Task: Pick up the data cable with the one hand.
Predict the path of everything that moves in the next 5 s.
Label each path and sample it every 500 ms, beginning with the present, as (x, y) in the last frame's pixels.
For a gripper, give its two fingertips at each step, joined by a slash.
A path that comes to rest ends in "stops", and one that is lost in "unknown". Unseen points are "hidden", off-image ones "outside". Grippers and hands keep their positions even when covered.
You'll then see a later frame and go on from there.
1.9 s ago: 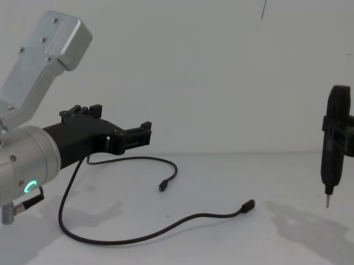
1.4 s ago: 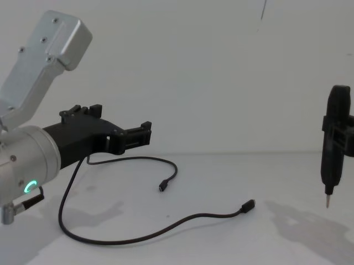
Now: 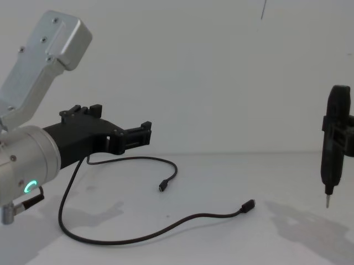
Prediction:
left gripper: (98, 110)/(147, 127) (87, 108)/(134, 128) (77, 106)/(121, 130) (77, 109)/(118, 133) (88, 118)/(126, 140) (103, 135)/(139, 157) (120, 154)/(155, 178) (138, 169)/(173, 198) (153, 179)/(189, 207) (164, 187)/(201, 212) (172, 197)/(210, 221)

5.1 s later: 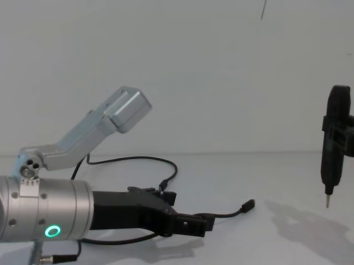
black data cable: (142, 204) (142, 204) (142, 204) (140, 202) (137, 199) (134, 196) (131, 193) (127, 190) (129, 189) (133, 188) (138, 187)
black and blue tester pen: (335, 140) (335, 140) (335, 140) (335, 140) (335, 140) (335, 140) (335, 140) (335, 140) (333, 137) (331, 131) (328, 125)
left gripper: (174, 199)/(212, 222) (182, 204)/(220, 229) (188, 209)/(217, 228) (192, 209)/(211, 221) (194, 205)/(202, 210) (190, 199)/(193, 202) (181, 192)/(185, 194) (172, 185)/(176, 187) (173, 181)/(177, 184) (181, 179)/(186, 182) (189, 178)/(194, 181)
right gripper: (325, 124)/(341, 122) (325, 124)/(341, 122) (325, 124)/(341, 122) (325, 124)/(341, 122) (325, 124)/(341, 122) (325, 124)/(341, 122) (325, 124)/(341, 122) (325, 124)/(341, 122) (324, 120)/(339, 119) (321, 114)/(337, 113) (319, 109)/(335, 108)

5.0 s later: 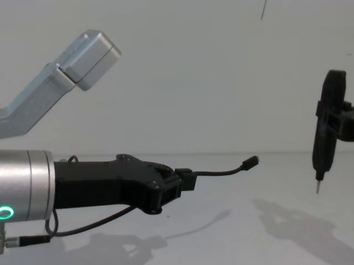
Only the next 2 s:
black and blue tester pen: (328, 125) (314, 116) (300, 107) (285, 98) (268, 92)
right gripper: (319, 109)/(335, 108) (306, 99)/(322, 99) (293, 89)/(308, 90) (279, 80)/(294, 81) (262, 75)/(277, 76)

